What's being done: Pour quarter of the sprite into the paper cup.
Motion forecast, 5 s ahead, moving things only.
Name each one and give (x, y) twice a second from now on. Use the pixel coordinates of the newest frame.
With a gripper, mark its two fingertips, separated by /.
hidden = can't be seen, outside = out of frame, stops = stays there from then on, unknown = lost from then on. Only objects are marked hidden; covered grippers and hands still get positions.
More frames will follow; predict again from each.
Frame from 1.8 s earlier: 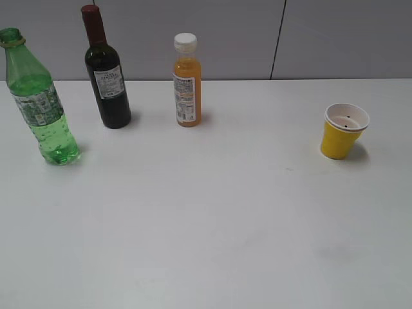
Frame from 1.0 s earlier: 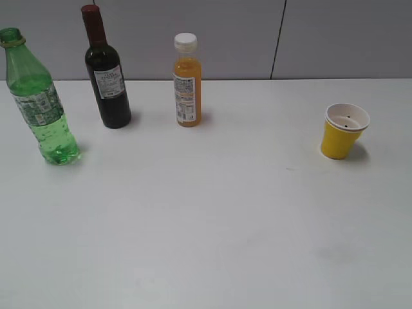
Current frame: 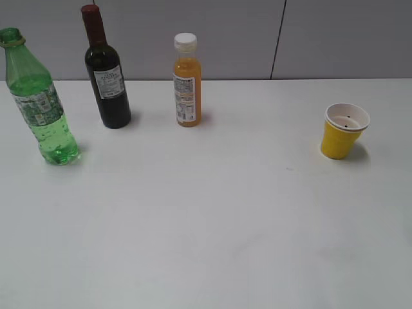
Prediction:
robot's right gripper: outside (388, 115)/outside (354, 120)/(397, 119) (349, 135)/(390, 136) (344, 139)/(383, 141) (331, 152)/(370, 153) (326, 152)/(363, 153) (324, 148)/(360, 151) (321, 142)/(355, 144) (322, 140)/(352, 143) (326, 139)/(349, 141)

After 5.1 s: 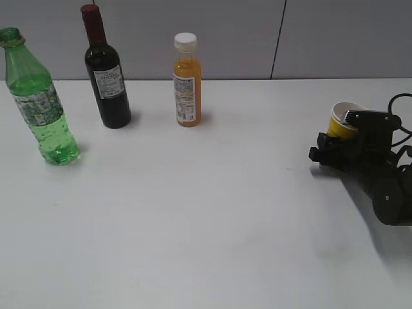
yellow paper cup: (345, 130) (345, 128) (294, 145) (245, 152) (214, 163) (188, 174) (183, 178) (184, 180) stops
robot's right gripper: (326, 139)/(349, 141) (325, 137)/(348, 138) (269, 162)/(286, 151) (222, 177)/(231, 159) (173, 186)/(178, 164) (168, 199)/(171, 177) (168, 209)/(172, 178) (185, 210)/(189, 179) (219, 187)/(225, 158) (265, 123)/(287, 102) (346, 103)/(384, 94)

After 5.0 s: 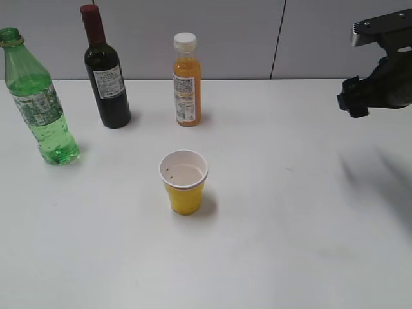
robot's right gripper: (346, 103)/(384, 94) (377, 130)/outside outside outside outside outside outside stops

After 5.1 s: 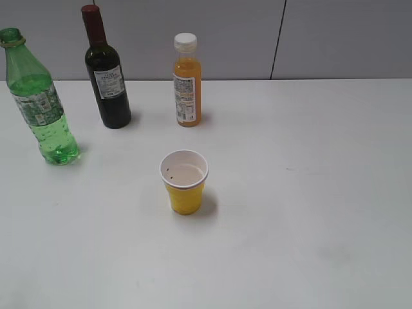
green Sprite bottle: (39, 101) (39, 101) (39, 101) (39, 101) (39, 101) (40, 100) (38, 100) (38, 100) (35, 100) (31, 100) (31, 103)
robot's left gripper: outside outside outside/(18, 87) outside/(29, 97) outside/(41, 108) (13, 98)/(53, 101) (22, 101)/(60, 103) (26, 102)/(63, 103) (30, 105)/(64, 106) (30, 103)/(57, 104) (19, 100)/(48, 100)

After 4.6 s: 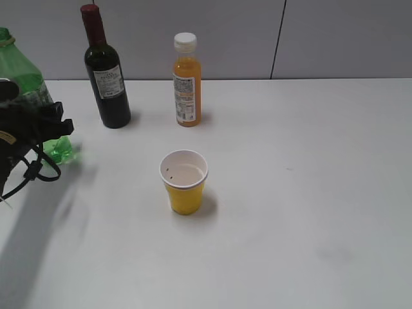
green Sprite bottle: (31, 100) (31, 103) (36, 109) (58, 124) (72, 130) (80, 132) (86, 132) (87, 132) (88, 134) (86, 139) (84, 141)
robot's left gripper: (29, 103)/(56, 103) (19, 100)/(48, 101) (38, 118)/(69, 120) (63, 133)/(95, 134) (68, 137)/(100, 140) (78, 131)/(108, 143) (69, 129)/(98, 146) (68, 128)/(95, 147) (70, 121)/(92, 143) (72, 125)/(88, 150) (68, 125)/(82, 151)

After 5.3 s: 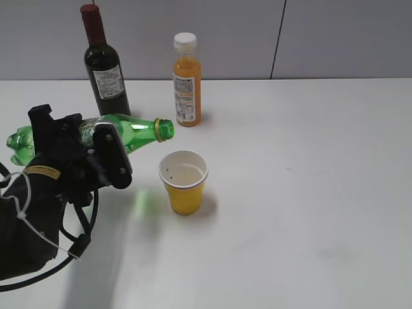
green Sprite bottle: (87, 138) (87, 139) (86, 139) (84, 138) (82, 137) (82, 137) (102, 124) (61, 101) (24, 93) (8, 101) (13, 101)
robot's left gripper: (75, 120)/(86, 146) (76, 120)/(86, 146) (76, 118)/(83, 145) (73, 115)/(80, 142) (72, 115)/(77, 142) (72, 114)/(78, 141) (88, 110)/(110, 132) (54, 101)/(84, 109) (19, 91)/(47, 94) (7, 102)/(34, 104) (13, 101)/(39, 103)

